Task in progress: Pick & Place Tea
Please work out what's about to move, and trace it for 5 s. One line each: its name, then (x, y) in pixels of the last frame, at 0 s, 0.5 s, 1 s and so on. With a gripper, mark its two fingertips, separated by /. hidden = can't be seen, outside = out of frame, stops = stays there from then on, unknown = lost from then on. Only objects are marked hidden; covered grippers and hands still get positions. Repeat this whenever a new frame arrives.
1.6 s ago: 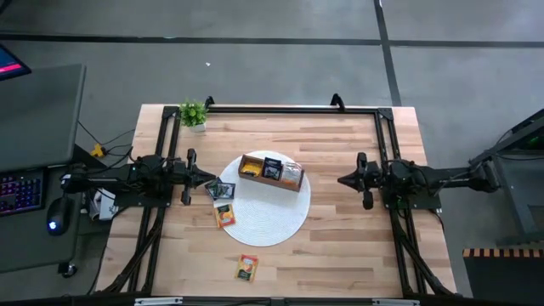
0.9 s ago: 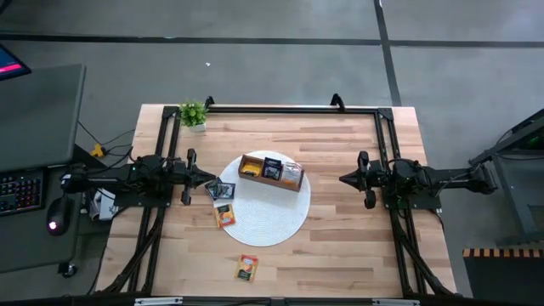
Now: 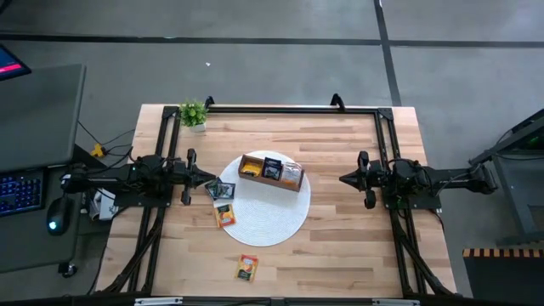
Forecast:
robot's left gripper: (216, 177)/(216, 177) (215, 179)/(215, 179) (215, 181)/(215, 181) (203, 164)/(203, 164) (207, 171)/(207, 171) (206, 172)/(206, 172) (215, 185)/(215, 185) (213, 195)/(213, 195) (209, 197)/(209, 197) (205, 188)/(214, 188) (212, 188)/(223, 186)

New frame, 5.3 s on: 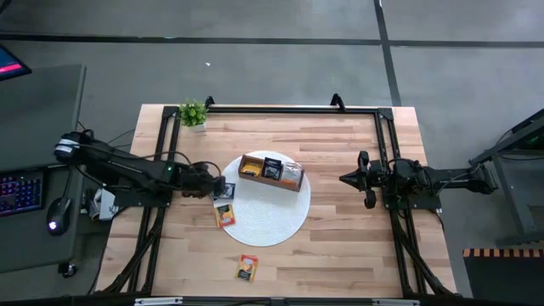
black tea packet: (225, 190) (226, 190) (229, 190) (229, 189) (233, 189) (236, 189) (237, 189) (237, 189) (240, 189) (240, 185) (241, 183)
black tea packet: (215, 188) (216, 188) (218, 188) (218, 188) (221, 188) (225, 189) (225, 189) (225, 189) (228, 189) stops
robot's left gripper: (214, 191)/(225, 190) (215, 193)/(227, 192) (217, 193)/(229, 192) (220, 194)/(231, 192) (224, 195)/(235, 192) (226, 193)/(237, 190) (226, 194)/(237, 191) (227, 193)/(239, 189) (231, 194)/(242, 190) (231, 190)/(241, 185) (234, 189)/(242, 185)

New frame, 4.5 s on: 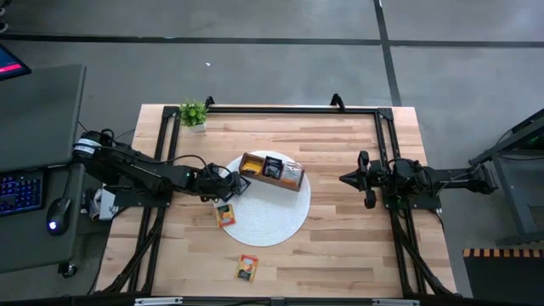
black tea packet: (240, 185) (241, 183) (242, 181) (243, 180) (245, 180) (244, 182) (237, 189) (240, 181) (248, 173) hidden hidden
robot's left gripper: (231, 190)/(241, 185) (234, 189)/(242, 185) (235, 187)/(243, 184) (236, 185)/(240, 183) (238, 183)/(238, 183) (239, 181)/(239, 181) (236, 194)/(236, 194) (236, 177)/(236, 177) (260, 174)/(260, 174) (268, 168)/(268, 168) (275, 163)/(275, 163)

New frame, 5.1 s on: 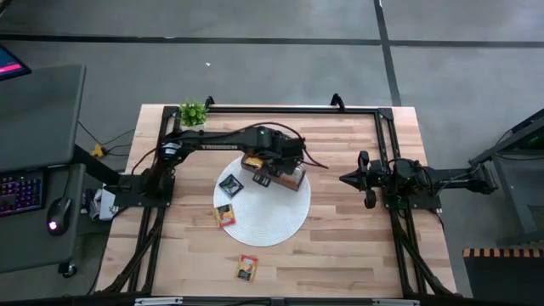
robot's left gripper: (276, 164)/(276, 164) (274, 167)/(274, 167) (270, 164)/(270, 164) (273, 167)/(273, 167) (276, 164)/(275, 165) (279, 148)/(274, 159) (276, 145)/(276, 160) (257, 157)/(260, 171) (229, 176)/(235, 188) (218, 181)/(226, 190) (219, 177)/(228, 185)

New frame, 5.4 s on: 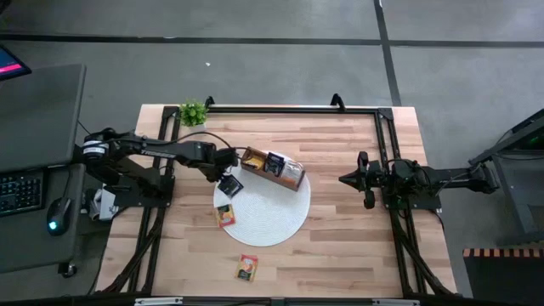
robot's left gripper: (221, 178)/(229, 186) (221, 181)/(229, 189) (222, 184)/(231, 191) (224, 186)/(232, 193) (225, 183)/(234, 190) (225, 185)/(234, 192) stops

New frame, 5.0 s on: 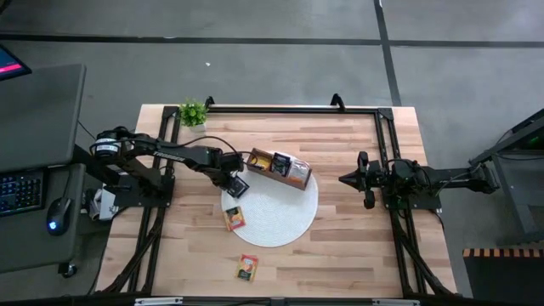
black tea packet: (237, 187) (235, 187) (235, 183) (237, 169) (247, 167) (262, 170) hidden hidden hidden (277, 167) (277, 167)
robot's left gripper: (229, 186)/(229, 186) (227, 186)/(227, 186) (226, 181)/(226, 181) (230, 164)/(230, 164) (241, 165)/(241, 165) (260, 169)/(260, 169) (266, 174)/(266, 174) (269, 170)/(269, 170) (273, 164)/(273, 164) (269, 163)/(269, 163) (265, 161)/(265, 161)

